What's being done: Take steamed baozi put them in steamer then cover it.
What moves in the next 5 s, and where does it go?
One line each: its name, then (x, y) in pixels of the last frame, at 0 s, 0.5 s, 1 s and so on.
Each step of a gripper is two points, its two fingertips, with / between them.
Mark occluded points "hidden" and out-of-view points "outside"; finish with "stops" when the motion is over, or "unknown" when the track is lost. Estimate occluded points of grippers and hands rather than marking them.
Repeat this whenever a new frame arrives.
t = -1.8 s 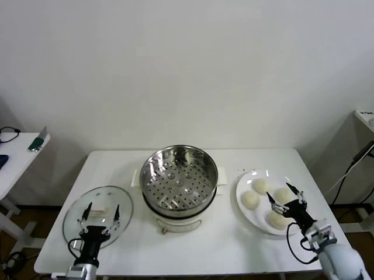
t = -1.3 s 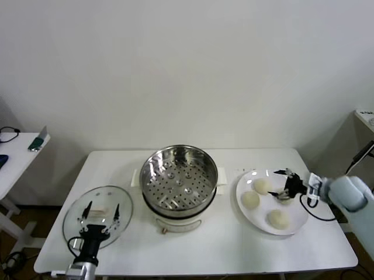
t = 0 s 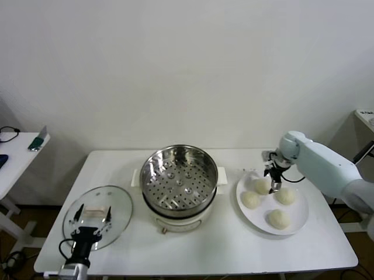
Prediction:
white baozi: (262, 187) (262, 182) (261, 177) (238, 155) (214, 144) (196, 156) (182, 165) stops
robot's left gripper: (83, 204)/(109, 207) (82, 205)/(109, 207) (83, 206)/(109, 208) (82, 209)/(109, 211) (80, 211)/(107, 213) (79, 208)/(106, 210) (77, 209)/(104, 211) (77, 207)/(104, 209) (76, 206)/(104, 208) (73, 211)/(102, 213) (72, 215)/(100, 217)
robot's right gripper: (265, 177)/(270, 195) (263, 180)/(267, 193) (261, 171)/(266, 183) (234, 139)/(244, 151) (193, 139)/(208, 146) (178, 157)/(194, 158) (175, 165)/(192, 165) (177, 157)/(199, 158) (211, 138)/(229, 152) (248, 160)/(257, 180) (253, 184)/(259, 204)

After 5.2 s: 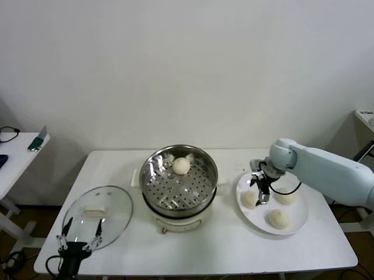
white baozi: (251, 199) (251, 199) (251, 199) (250, 183) (226, 140) (205, 154) (184, 168) (163, 183) stops
robot's left gripper: (72, 217)/(100, 219) (73, 220)/(101, 222) (72, 223)/(100, 224) (73, 225)/(101, 226) (80, 220)/(108, 223) (79, 221)/(106, 224) (77, 222)/(105, 225) (77, 223)/(105, 225) (77, 221)/(105, 224) (79, 217)/(107, 220) (77, 218)/(105, 220)
robot's right gripper: (253, 189)/(258, 208) (252, 192)/(255, 209) (253, 192)/(256, 208) (249, 169)/(252, 185) (220, 130)/(222, 147) (176, 140)/(178, 157) (166, 165)/(168, 182) (166, 174)/(168, 193) (174, 162)/(178, 183) (223, 157)/(230, 179) (265, 187)/(273, 209)

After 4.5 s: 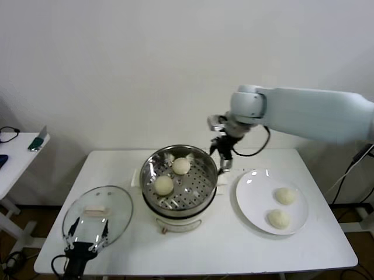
white baozi: (279, 219) (279, 219) (279, 219) (279, 219) (278, 218) (271, 192) (238, 189) (205, 186) (185, 187) (184, 192) (183, 198)
robot's left gripper: (79, 217)/(107, 220) (77, 218)/(105, 220) (75, 223)/(103, 225) (75, 226)/(102, 228) (74, 227)/(102, 228) (77, 226)/(105, 228) (77, 227)/(105, 228) (74, 227)/(102, 227) stops
robot's right gripper: (223, 157)/(230, 179) (265, 187)/(273, 209) (279, 206)/(288, 227) (276, 208)/(285, 230) (277, 210)/(283, 227) (264, 180)/(276, 195) (226, 147)/(244, 156) (188, 164)/(207, 166) (176, 195)/(196, 194) (173, 198)/(197, 197) (186, 165)/(209, 170)

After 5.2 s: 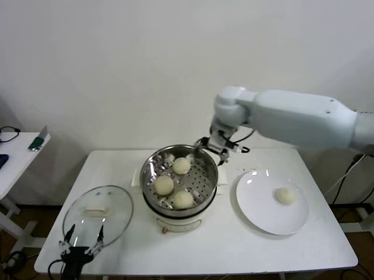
white baozi: (285, 196) (285, 196) (285, 196) (285, 196) (285, 195) (279, 186) (255, 158) (223, 148) (198, 159) (197, 175) (197, 179)
robot's left gripper: (74, 225)/(102, 225) (77, 221)/(105, 223) (74, 227)/(101, 228) (75, 229)/(102, 230) (76, 230)/(103, 231) (77, 230)/(104, 231) (84, 227)/(111, 228) (88, 223)/(115, 225) stops
robot's right gripper: (205, 152)/(225, 165) (265, 163)/(276, 183) (287, 181)/(294, 201) (289, 188)/(295, 207) (285, 188)/(291, 206) (283, 185)/(288, 200) (257, 148)/(259, 163) (220, 134)/(222, 150) (202, 153)/(205, 169) (202, 170)/(205, 186) (201, 167)/(205, 187)

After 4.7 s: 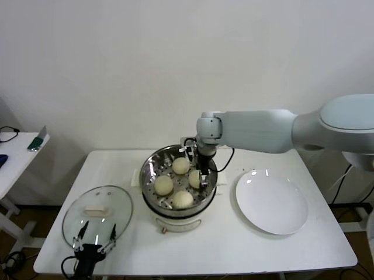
glass lid with white handle: (98, 218) (98, 218) (98, 218) (98, 218) (98, 218) (98, 218) (98, 218) (98, 218) (98, 218) (97, 217) (89, 212)
robot's left gripper: (88, 221)/(114, 224) (87, 221)/(114, 224) (84, 220)/(111, 222) (84, 216)/(112, 219) (82, 217)/(110, 221) (81, 204)/(101, 218) (89, 201)/(94, 217) (92, 196)/(96, 212) (92, 190)/(96, 204) (94, 193)/(97, 201) (93, 195)/(94, 196)
robot's right gripper: (200, 171)/(204, 188) (202, 164)/(207, 183) (203, 147)/(207, 168) (215, 133)/(209, 154) (240, 129)/(224, 145) (269, 149)/(249, 157) (285, 167)/(263, 173) (298, 169)/(275, 174) (298, 172)/(275, 177) stops

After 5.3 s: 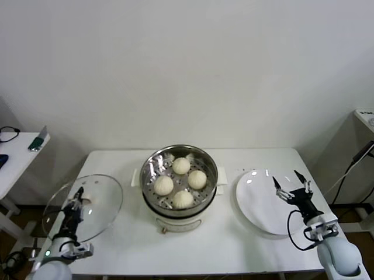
glass lid with white handle: (82, 208) (70, 188) (106, 166) (144, 165) (169, 173) (179, 177) stops
robot's left gripper: (83, 188)/(83, 189) (66, 165)/(67, 166) (99, 139)/(100, 141) (144, 142)/(144, 144) (168, 146)/(168, 148) (178, 153)/(179, 155) (177, 153)/(177, 154) (177, 154)/(178, 156) (178, 155)/(179, 157) (174, 150)/(176, 162) (159, 149)/(169, 167)
robot's right gripper: (296, 171)/(274, 177) (289, 168)/(268, 175) (281, 166)/(261, 174) (280, 166)/(259, 174) (284, 168)/(263, 175) (286, 168)/(265, 175) (286, 169)/(265, 176) (286, 169)/(265, 176) (287, 170)/(266, 177) (288, 171)/(267, 178) (287, 168)/(266, 175)

